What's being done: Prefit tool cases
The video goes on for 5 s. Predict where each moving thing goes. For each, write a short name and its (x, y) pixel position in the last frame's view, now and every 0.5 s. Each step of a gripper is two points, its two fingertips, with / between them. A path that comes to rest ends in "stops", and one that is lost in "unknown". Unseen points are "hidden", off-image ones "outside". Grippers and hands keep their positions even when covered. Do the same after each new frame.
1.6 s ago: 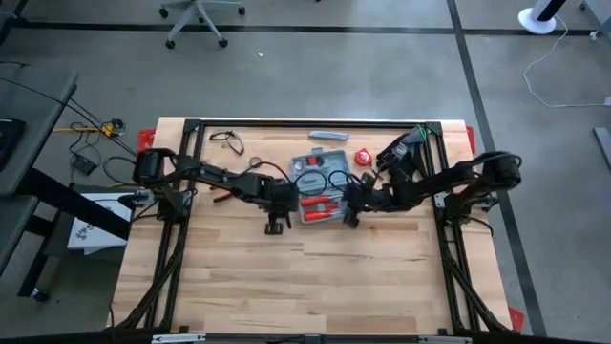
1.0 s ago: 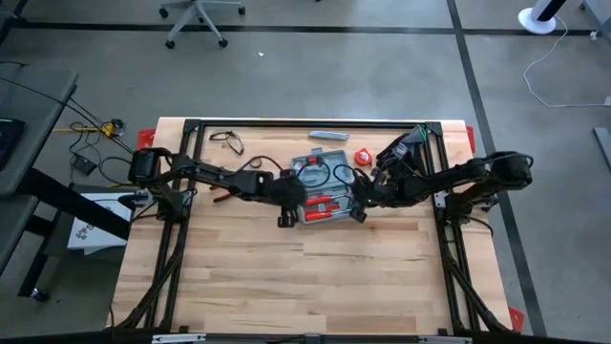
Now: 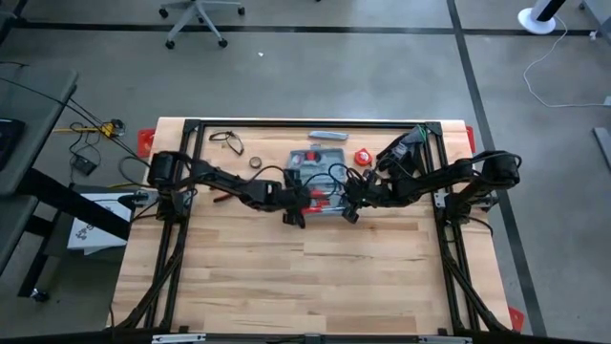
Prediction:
grey plastic tool case: (317, 182) (321, 179) (325, 178) (329, 176) (327, 172) (325, 167) stops
red-handled hammer: (317, 195) (319, 192) (321, 188) (322, 184) (321, 178) (319, 173) (305, 162) (273, 162) (262, 181) (264, 191) (264, 191)
robot's left gripper: (304, 185)/(304, 198) (306, 180)/(304, 192) (304, 173)/(304, 185) (309, 170)/(309, 182) (309, 174)/(309, 179) (310, 174)/(310, 177) (296, 160)/(296, 162) (250, 157)/(251, 159) (249, 182)/(250, 187) (246, 188)/(249, 197) (287, 176)/(291, 185)
robot's right gripper: (346, 198)/(346, 198) (346, 199)/(346, 199) (346, 199)/(346, 199) (346, 199)/(346, 199) (345, 199)/(345, 199) (345, 191)/(345, 191) (351, 181)/(351, 181) (357, 181)/(357, 181) stops

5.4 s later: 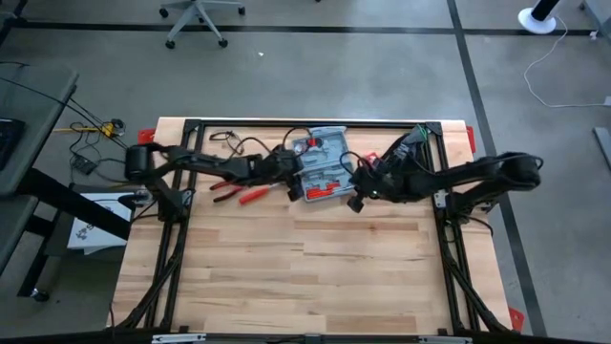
grey plastic tool case: (324, 165) (323, 166) (321, 178) stops
robot's left gripper: (305, 168)/(307, 174) (315, 178)/(315, 178) (309, 199)/(309, 199) (311, 194)/(311, 194) (305, 189)/(305, 189) (307, 190)/(307, 190) (307, 190)/(307, 190) (303, 188)/(303, 194) (303, 186)/(303, 200) (296, 185)/(296, 192) (299, 176)/(299, 180)
robot's right gripper: (350, 180)/(350, 180) (348, 182)/(348, 182) (344, 198)/(344, 198) (344, 197)/(344, 197) (340, 185)/(340, 185) (336, 189)/(336, 189) (332, 189)/(332, 189) stops

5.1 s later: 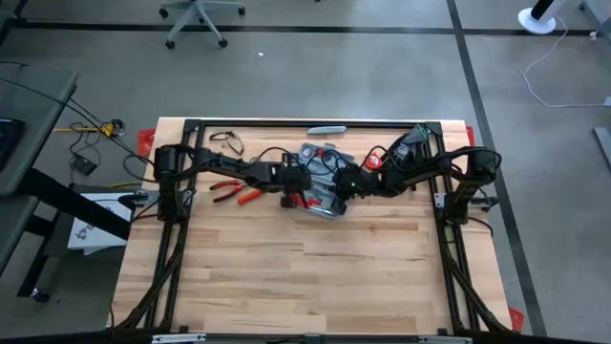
robot's left gripper: (300, 177)/(300, 181) (300, 172)/(300, 175) (301, 173)/(301, 173) (303, 173)/(303, 173) (305, 175)/(305, 175) (302, 172)/(302, 172) (299, 177)/(299, 177) (308, 203)/(308, 203) (315, 207)/(315, 207) (317, 206)/(317, 206) (323, 198)/(323, 198)

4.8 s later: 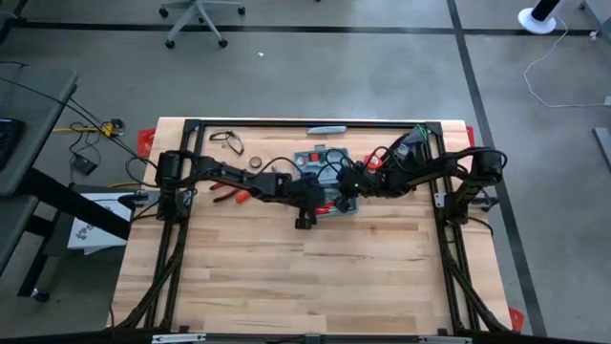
robot's left gripper: (322, 204)/(322, 204) (313, 189)/(313, 189) (313, 185)/(313, 185) (314, 181)/(313, 189) (310, 180)/(310, 187) (308, 183)/(308, 184) (286, 180)/(286, 182) (258, 198)/(258, 200) (235, 212)/(236, 214) (228, 215)/(232, 221) (259, 195)/(264, 201)

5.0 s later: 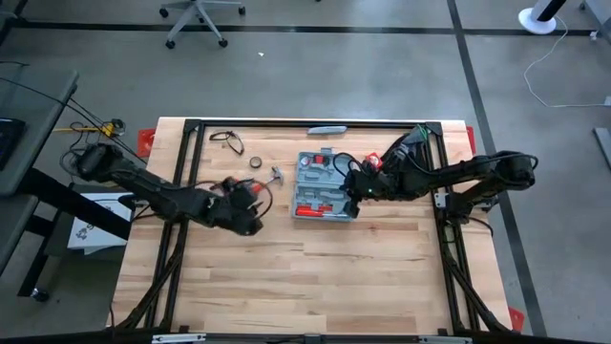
robot's left gripper: (259, 195)/(264, 201) (294, 189)/(297, 196) (306, 198)/(306, 205) (308, 208)/(307, 215) (308, 202)/(308, 210) (314, 200)/(314, 207) (317, 192)/(318, 200) stops
robot's right gripper: (340, 188)/(340, 188) (338, 199)/(338, 199) (339, 203)/(339, 203) (339, 210)/(339, 210) stops

